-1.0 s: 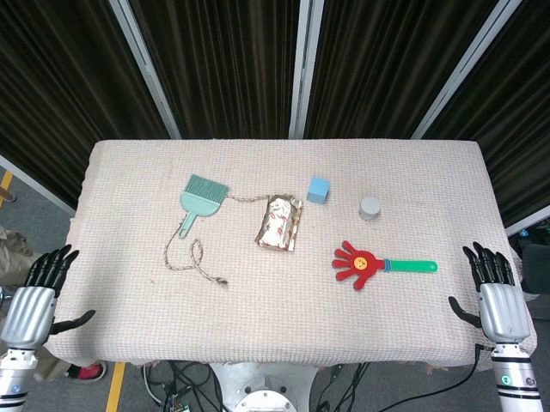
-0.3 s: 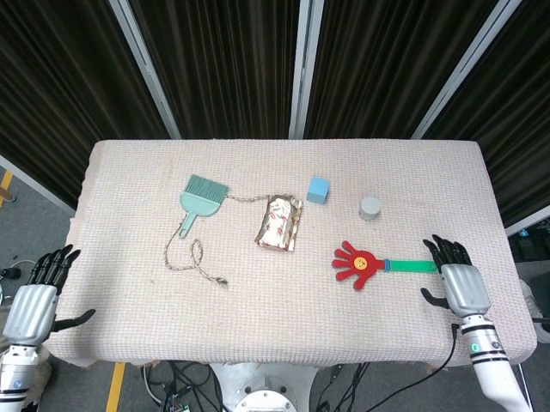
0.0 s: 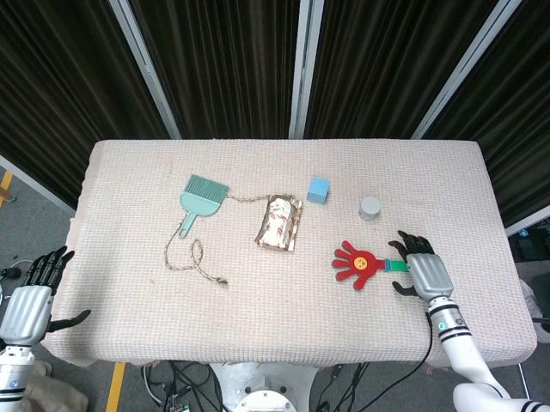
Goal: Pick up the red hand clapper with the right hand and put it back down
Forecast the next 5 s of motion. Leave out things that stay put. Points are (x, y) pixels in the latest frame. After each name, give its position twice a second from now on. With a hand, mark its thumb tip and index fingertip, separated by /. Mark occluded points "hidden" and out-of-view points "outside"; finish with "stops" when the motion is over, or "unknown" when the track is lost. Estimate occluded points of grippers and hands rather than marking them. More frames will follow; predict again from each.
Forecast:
red hand clapper with green handle: (378, 265) (378, 265) (378, 265) (378, 265) (377, 264) (375, 254) (372, 239) (366, 232) (352, 242) (353, 253) (354, 237)
right robot hand: (394, 282)/(388, 243) (383, 277)/(379, 248) (380, 273)/(376, 251) (378, 272)/(375, 254) (377, 269)/(375, 256) (375, 260)/(374, 247) (373, 248)/(377, 233) (368, 245)/(373, 227) (356, 252)/(358, 235) (354, 260)/(353, 245) (357, 251)/(359, 229)

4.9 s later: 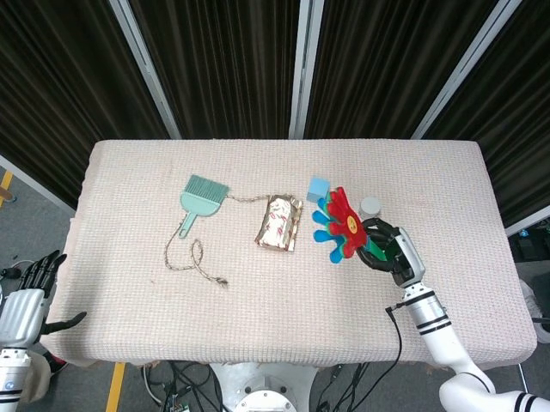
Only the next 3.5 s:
red hand clapper with green handle: (356, 233) (349, 252) (353, 256) (372, 228) (369, 237) (371, 255) (380, 264) (376, 275)
right robot hand: (358, 249)/(361, 226) (352, 261)/(352, 244) (354, 262)/(353, 248) (373, 245)/(375, 221) (372, 248)/(372, 229) (371, 261)/(369, 247) (380, 271)/(379, 251) (383, 285)/(382, 238)

